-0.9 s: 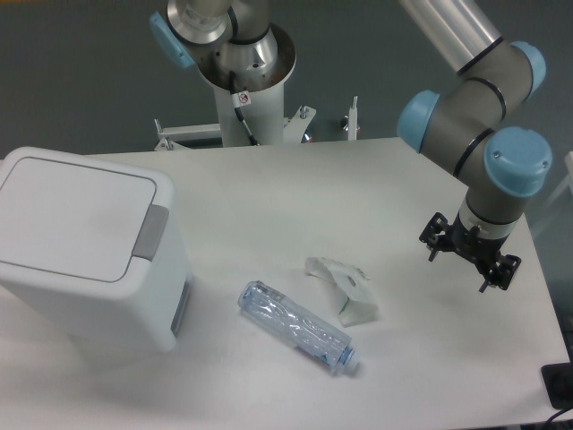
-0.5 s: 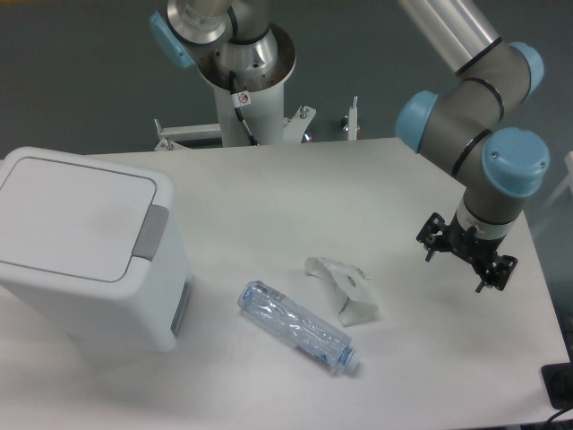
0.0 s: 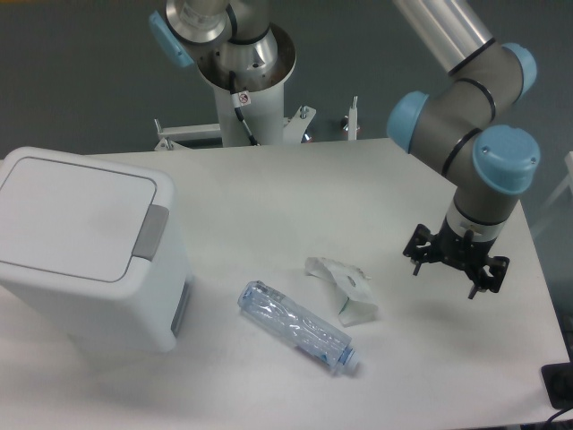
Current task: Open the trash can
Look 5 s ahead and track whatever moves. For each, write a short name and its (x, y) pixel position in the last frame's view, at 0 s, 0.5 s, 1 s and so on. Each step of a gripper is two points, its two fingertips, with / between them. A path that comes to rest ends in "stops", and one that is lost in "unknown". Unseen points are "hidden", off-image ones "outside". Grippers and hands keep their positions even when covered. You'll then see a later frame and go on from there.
gripper: (472, 294)/(421, 273) (427, 296)/(373, 282) (352, 305)/(293, 296) (276, 283)/(210, 273) (230, 254)/(163, 240) (221, 253)/(155, 239) (220, 254)/(154, 240) (221, 254)/(155, 240) (335, 285)/(272, 270) (421, 314)/(368, 293) (455, 326)/(404, 302)

